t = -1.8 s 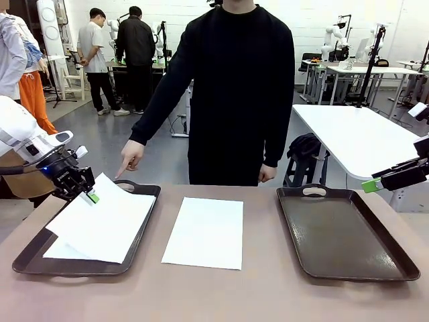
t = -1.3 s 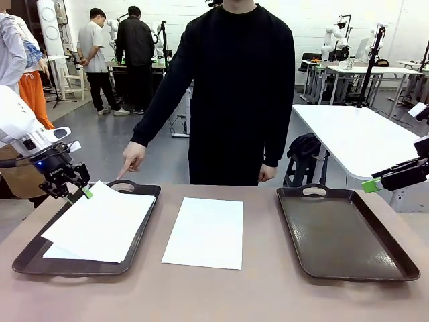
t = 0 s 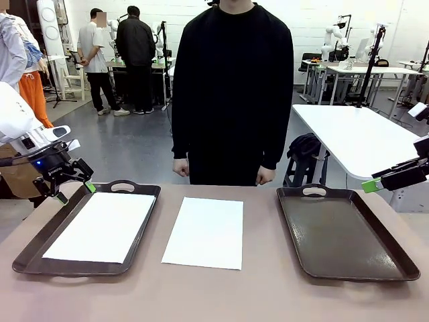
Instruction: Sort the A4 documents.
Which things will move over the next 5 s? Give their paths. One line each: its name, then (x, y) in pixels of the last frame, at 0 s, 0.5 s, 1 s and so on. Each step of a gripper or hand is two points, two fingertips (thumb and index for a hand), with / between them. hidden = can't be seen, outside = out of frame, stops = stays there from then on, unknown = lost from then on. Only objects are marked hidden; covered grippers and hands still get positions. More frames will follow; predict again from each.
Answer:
hand on the left: (188, 174)/(183, 176) (188, 174)/(183, 176) (189, 175)/(183, 176) (188, 176)/(183, 176) (188, 176)/(182, 177) (188, 176)/(182, 177) (188, 176)/(183, 177) (188, 176)/(183, 177) (189, 176)/(183, 177) (190, 179)/(182, 181) (189, 190)/(180, 197)
hand on the right: (257, 183)/(261, 184) (259, 180)/(263, 181) (256, 181)/(261, 182) (257, 182)/(261, 183) (256, 183)/(261, 184) (256, 182)/(261, 183) (256, 182)/(261, 183) (256, 182)/(261, 183) (255, 182)/(260, 183) (248, 182)/(254, 185) (241, 184)/(249, 198)
robot's left gripper: (92, 192)/(67, 203) (92, 192)/(67, 203) (99, 155)/(76, 163) (110, 137)/(101, 139) (81, 149)/(75, 148) (73, 154)/(65, 151) stops

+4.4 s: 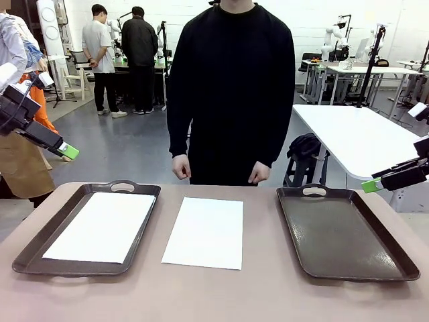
white A4 sheet: (208, 232) (208, 233) (208, 224) (208, 201) (208, 177) (204, 183) (207, 173) (208, 171) stops
hand on the left: (190, 176)/(182, 178) (189, 187)/(181, 194) (187, 190)/(178, 197) (182, 179)/(175, 184) (178, 169)/(172, 171) (182, 169)/(177, 173) (185, 162)/(180, 164) (188, 162)/(183, 164) (189, 162)/(184, 164) (169, 168)/(163, 172) (126, 176)/(114, 188)
hand on the right: (249, 182)/(255, 182) (242, 184)/(250, 195) (236, 183)/(245, 198) (232, 177)/(240, 186) (227, 170)/(236, 174) (229, 170)/(237, 172) (232, 164)/(240, 166) stops

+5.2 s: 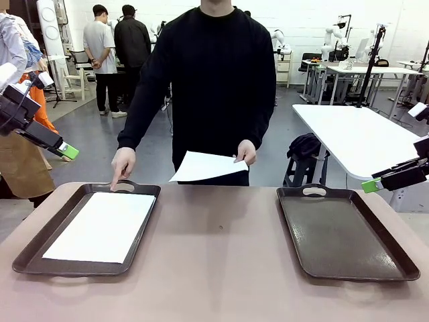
white A4 sheet: (208, 167) (219, 162) (220, 160) (216, 157) (215, 155) (213, 154) (213, 155) (213, 154) (214, 153) (216, 154) (213, 159)
hand on the left: (125, 176)/(111, 191) (133, 172)/(119, 184) (130, 168)/(114, 179) (132, 168)/(115, 180) stops
hand on the right: (235, 162)/(243, 164) (247, 158)/(255, 161) (249, 158)/(257, 161) (246, 156)/(254, 159) (244, 154)/(253, 157) (243, 153)/(252, 156) (242, 154)/(251, 157) (241, 154)/(251, 156) (242, 153)/(251, 156) (243, 153)/(252, 156) (249, 159)/(256, 161)
robot's left gripper: (75, 156)/(66, 153) (75, 156)/(66, 153) (85, 162)/(76, 162) (128, 162)/(117, 170) (161, 154)/(150, 169) (183, 142)/(174, 161) (200, 145)/(191, 166) (206, 150)/(199, 167) (203, 154)/(201, 160) (204, 154)/(203, 156) (204, 153)/(204, 154)

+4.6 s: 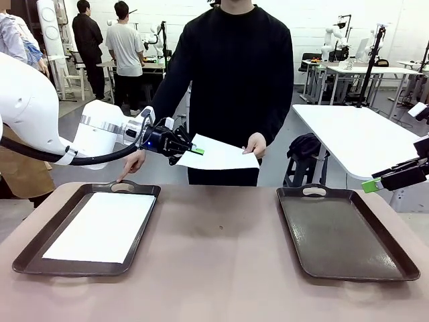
white A4 sheet: (217, 154) (213, 160) (209, 166) (207, 169) (203, 171) (190, 174) (148, 187) (130, 197) (118, 206) (106, 215) (108, 218)
hand on the right: (243, 153)/(252, 156) (250, 161)/(257, 163) (258, 169)/(263, 170) (262, 175)/(266, 175) stops
robot's left gripper: (204, 154)/(204, 155) (204, 153)/(204, 153) (204, 154)/(204, 154) (204, 154)/(204, 154) (204, 154)/(204, 154) (187, 157)/(187, 157) (145, 170)/(145, 170) (128, 188)/(128, 188) (102, 200)/(102, 200) (93, 199)/(93, 199) (92, 207)/(92, 207)

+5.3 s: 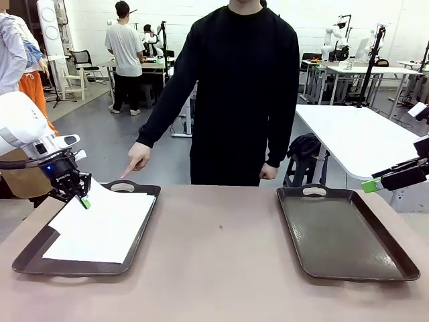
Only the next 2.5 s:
robot's left gripper: (89, 207)/(85, 209) (92, 202)/(72, 210) (89, 198)/(64, 206) stops

